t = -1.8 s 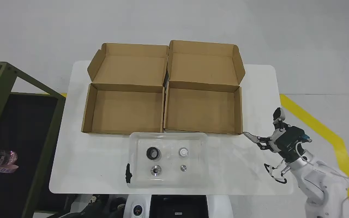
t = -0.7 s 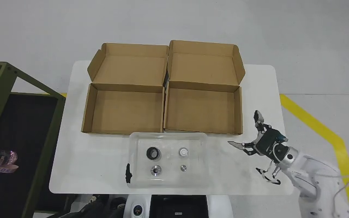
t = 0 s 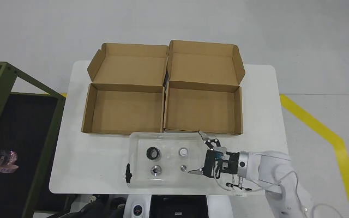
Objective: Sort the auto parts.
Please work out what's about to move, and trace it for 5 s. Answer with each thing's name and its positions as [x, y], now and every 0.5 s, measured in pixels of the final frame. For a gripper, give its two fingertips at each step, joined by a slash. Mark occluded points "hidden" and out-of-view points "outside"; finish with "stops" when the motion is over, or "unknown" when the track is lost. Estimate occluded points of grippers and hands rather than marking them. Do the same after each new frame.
small white bottle: [184, 153] [184, 153] [184, 153] [184, 153] [182, 153] [176, 153] [172, 145] [180, 131] [188, 116] [188, 100] [183, 97]
robot's right gripper: [189, 175]/[197, 133] [178, 178]/[183, 137] [178, 178]/[182, 139] [177, 167]/[182, 139] [177, 157]/[179, 147] [169, 159]/[171, 147] [164, 153]/[166, 139] [174, 136]/[177, 123] [184, 121]/[188, 110] [182, 102]/[187, 92] [177, 99]/[183, 90]

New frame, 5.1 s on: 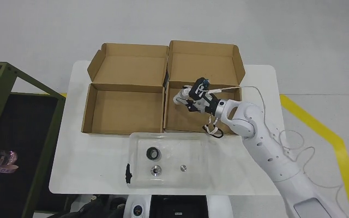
small silver metal part: [184, 168] [184, 168] [184, 168] [184, 168] [184, 168] hidden hidden [184, 168] [184, 168] [183, 167] [177, 161]
robot's right gripper: [177, 98]/[182, 90] [175, 101]/[180, 93] [170, 108]/[186, 83] [171, 124]/[187, 85] [174, 154]/[183, 112] [176, 175]/[179, 133] [184, 178]/[185, 139] [183, 182]/[182, 145] [183, 180]/[180, 149] [182, 171]/[180, 160] [176, 161]/[176, 158]

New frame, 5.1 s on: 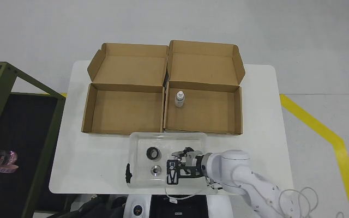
small silver metal part: [177, 160] [178, 143] [180, 127] [186, 116] [192, 108] hidden hidden hidden hidden [192, 104] [192, 104]
robot's right gripper: [175, 160]/[175, 157] [170, 143]/[171, 140] [178, 127]/[179, 124] [183, 117]/[185, 114] [187, 108]/[188, 105] [190, 106]/[191, 103] [191, 102]/[192, 99] [189, 105]/[191, 102] [187, 114]/[195, 93] [188, 113]/[199, 87] [174, 136]/[183, 103]

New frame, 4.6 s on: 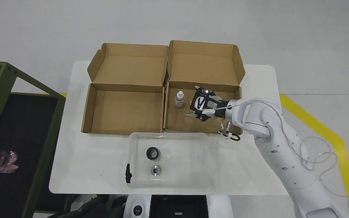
black cylindrical sleeve: [153, 154] [153, 154] [153, 154] [153, 154] [153, 154] [152, 153] [150, 153] [148, 152] [146, 148] [147, 138] [146, 125]
robot's right gripper: [185, 117]/[196, 89] [170, 143]/[177, 111] [156, 165]/[158, 135] [150, 170]/[150, 141] [150, 166]/[151, 138] [150, 165]/[151, 139] [148, 164]/[149, 143] [145, 161]/[146, 145] [143, 157]/[144, 140] [143, 148]/[145, 129] [141, 135]/[144, 116]

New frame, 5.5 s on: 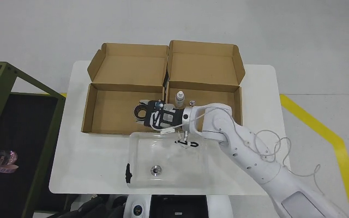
black cylindrical sleeve: [142, 112] [144, 109] [147, 105] [149, 102] stops
robot's right gripper: [137, 121]/[141, 104] [138, 108]/[142, 93] [140, 107]/[145, 93] [141, 107]/[146, 94] [144, 110]/[150, 92] [136, 118]/[145, 84] [137, 138]/[142, 98] [143, 168]/[145, 126] [149, 181]/[148, 141] [153, 181]/[151, 143] [155, 182]/[153, 145]

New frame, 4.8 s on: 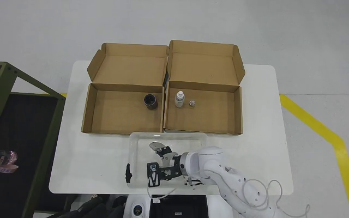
silver metal ring: hidden hidden hidden hidden [148, 159] [149, 149] [153, 139] [152, 131] [146, 121] [144, 119] [143, 118]
robot's right gripper: [155, 182]/[152, 145] [154, 181]/[152, 146] [150, 172]/[149, 156] [147, 167]/[147, 157] [143, 166]/[143, 154] [145, 154]/[146, 141] [147, 146]/[150, 132] [145, 138]/[148, 125] [139, 127]/[142, 115] [135, 120]/[137, 109] [138, 121]/[139, 110]

